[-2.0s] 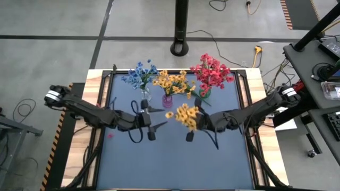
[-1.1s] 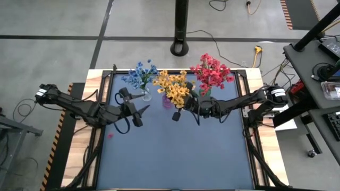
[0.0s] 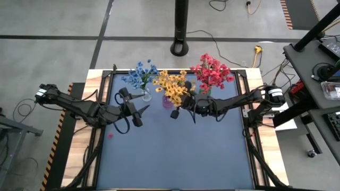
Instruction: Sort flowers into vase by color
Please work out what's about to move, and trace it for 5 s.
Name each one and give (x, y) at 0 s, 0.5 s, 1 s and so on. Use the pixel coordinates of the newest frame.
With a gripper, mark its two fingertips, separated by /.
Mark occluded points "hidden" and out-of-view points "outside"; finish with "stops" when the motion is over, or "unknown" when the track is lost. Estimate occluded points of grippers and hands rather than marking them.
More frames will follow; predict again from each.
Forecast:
robot's left gripper: (145, 95)/(149, 104) (145, 95)/(149, 104) (145, 95)/(149, 104) (146, 97)/(150, 107) (151, 105)/(155, 114) (155, 112)/(159, 120) (158, 107)/(163, 114) (160, 106)/(165, 113) (161, 103)/(169, 112) (158, 101)/(168, 109) (165, 100)/(174, 108)

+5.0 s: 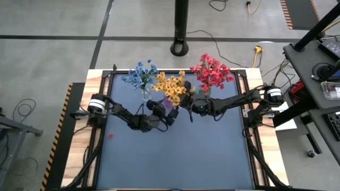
robot's left gripper: (165, 100)/(174, 108) (165, 100)/(174, 108) (162, 96)/(171, 103) (167, 95)/(176, 102) (167, 95)/(175, 101) (168, 95)/(175, 100) (165, 93)/(174, 99) (166, 91)/(176, 97) stops

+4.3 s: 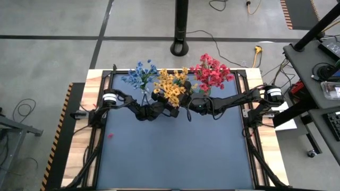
yellow flower bunch: (171, 93) (171, 90) (170, 87) (170, 84) (170, 84) (169, 84) (168, 85) (169, 85) (169, 87) (169, 89) (168, 91)
robot's right gripper: (166, 93)/(166, 93) (166, 93)/(166, 93) (166, 90)/(167, 90) (167, 86)/(167, 86) (167, 87)/(167, 87) (166, 89)/(166, 89) (166, 89)/(166, 89) (165, 91)/(168, 87) (165, 93)/(168, 87) (166, 95)/(170, 88) (166, 98)/(170, 90)

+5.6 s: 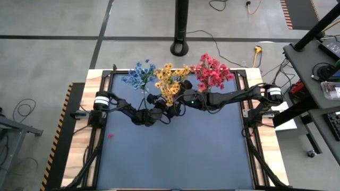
robot's left gripper: (164, 93)/(173, 100) (164, 93)/(173, 99) (163, 93)/(172, 100) (165, 91)/(173, 98) (166, 91)/(174, 99) (167, 86)/(175, 94) (167, 84)/(176, 92) (167, 85)/(176, 93) (166, 84)/(175, 91) (166, 85)/(175, 93) (167, 92)/(175, 101)
robot's right gripper: (167, 99)/(171, 90) (169, 102)/(173, 92) (171, 102)/(175, 92) (169, 103)/(172, 93) (169, 102)/(173, 92) (170, 103)/(174, 93) (171, 105)/(175, 95) (173, 108)/(176, 98) (175, 109)/(177, 99) stops

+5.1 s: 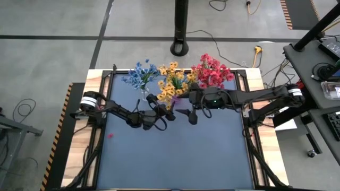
blue flower bunch: hidden hidden (193, 93) (193, 93) (193, 93) (193, 93) (193, 93) (193, 93) (194, 96) (195, 104) (198, 115)
robot's left gripper: (166, 92)/(174, 101) (164, 103)/(168, 114) (159, 109)/(162, 121) (155, 114)/(157, 125) (153, 109)/(156, 121) (153, 108)/(156, 120) (154, 107)/(157, 118) stops
robot's right gripper: (176, 110)/(177, 98) (181, 120)/(180, 108) (196, 137)/(196, 126) (207, 119)/(213, 112) (207, 113)/(213, 109) (208, 107)/(213, 104) (206, 105)/(211, 102) (206, 106)/(209, 104) (206, 108)/(206, 107) (204, 119)/(204, 119) (214, 133)/(214, 133)

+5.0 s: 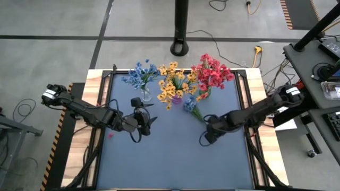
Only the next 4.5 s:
blue flower bunch: (198, 115) (200, 122) (200, 122) (199, 123) (198, 125) (192, 129) (185, 129) (189, 130) (183, 131) (177, 133)
robot's left gripper: (154, 105)/(157, 116) (154, 105)/(157, 117) (154, 108)/(157, 121) (154, 108)/(157, 120) (153, 106)/(157, 118) (153, 109)/(157, 121) (155, 111)/(159, 124) (173, 118)/(177, 132) (179, 124)/(181, 139) (179, 125)/(180, 128)
robot's right gripper: (214, 133)/(214, 133) (218, 143)/(219, 142) (210, 137)/(215, 133) (202, 130)/(206, 126) (204, 128)/(204, 128) (197, 135)/(197, 134) (189, 134)/(188, 133) (183, 130)/(183, 129) (175, 129)/(175, 128) (174, 127)/(174, 126)

